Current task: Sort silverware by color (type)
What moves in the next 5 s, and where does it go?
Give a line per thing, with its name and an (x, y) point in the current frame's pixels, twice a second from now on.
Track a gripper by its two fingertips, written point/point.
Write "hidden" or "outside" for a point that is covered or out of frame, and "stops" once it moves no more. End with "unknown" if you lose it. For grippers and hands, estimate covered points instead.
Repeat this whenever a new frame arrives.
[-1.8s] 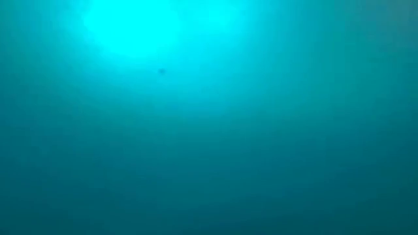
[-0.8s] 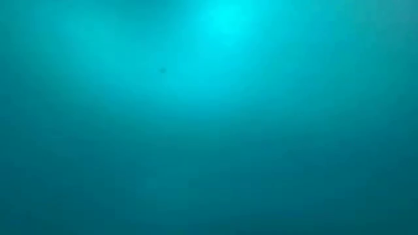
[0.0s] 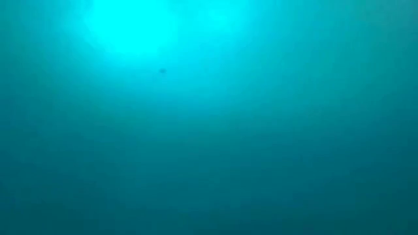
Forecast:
robot's left gripper: outside outside outside outside outside outside outside outside outside (41, 112)/(40, 111) outside
robot's right gripper: outside outside outside (413, 12)/(406, 17) outside outside outside outside outside outside outside

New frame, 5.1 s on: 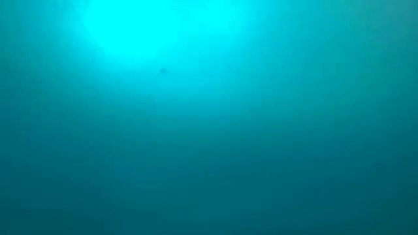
robot's left gripper: outside outside outside outside outside outside outside outside outside (114, 11)/outside outside
robot's right gripper: outside outside outside outside outside outside (409, 117)/(407, 118) (277, 84)/(277, 84) (232, 92)/(233, 92) (210, 109)/(211, 109) (220, 106)/(222, 107)

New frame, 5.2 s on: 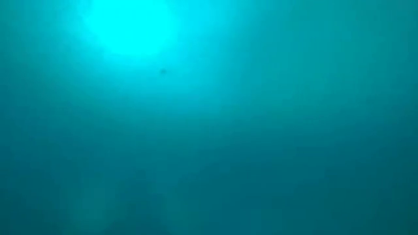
robot's left gripper: outside outside outside outside outside (137, 44)/(137, 44) (226, 49)/(226, 49) (237, 61)/(239, 59) (227, 26)/(228, 22) (209, 12)/(209, 8) outside
robot's right gripper: (225, 100)/(227, 102) (248, 85)/(248, 90) (282, 68)/(281, 75) (308, 56)/(304, 65) (355, 67)/(347, 72) (374, 96)/(365, 96) (407, 115)/(396, 120) (412, 134)/(396, 137) (406, 116)/(391, 122) (338, 84)/(338, 93) (322, 101)/(328, 108)

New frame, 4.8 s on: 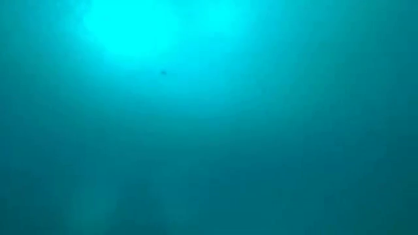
robot's left gripper: outside outside outside outside outside outside outside outside outside (188, 28)/(190, 25) (169, 72)/(171, 72)
robot's right gripper: (322, 99)/(326, 106) (330, 114)/(337, 120) (337, 120)/(344, 126) (337, 123)/(344, 129) (323, 98)/(327, 104) (317, 73)/(319, 79) (314, 69)/(316, 74) (313, 75)/(315, 81) stops

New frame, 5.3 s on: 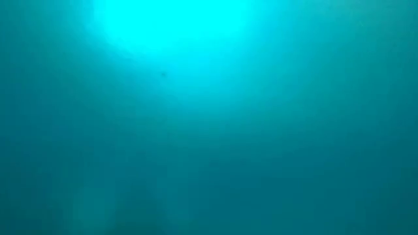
robot's left gripper: (149, 89)/(152, 89) (132, 95)/(135, 96) (126, 96)/(128, 98) (117, 86)/(120, 87) (106, 91)/(109, 92) (97, 83)/(101, 83) stops

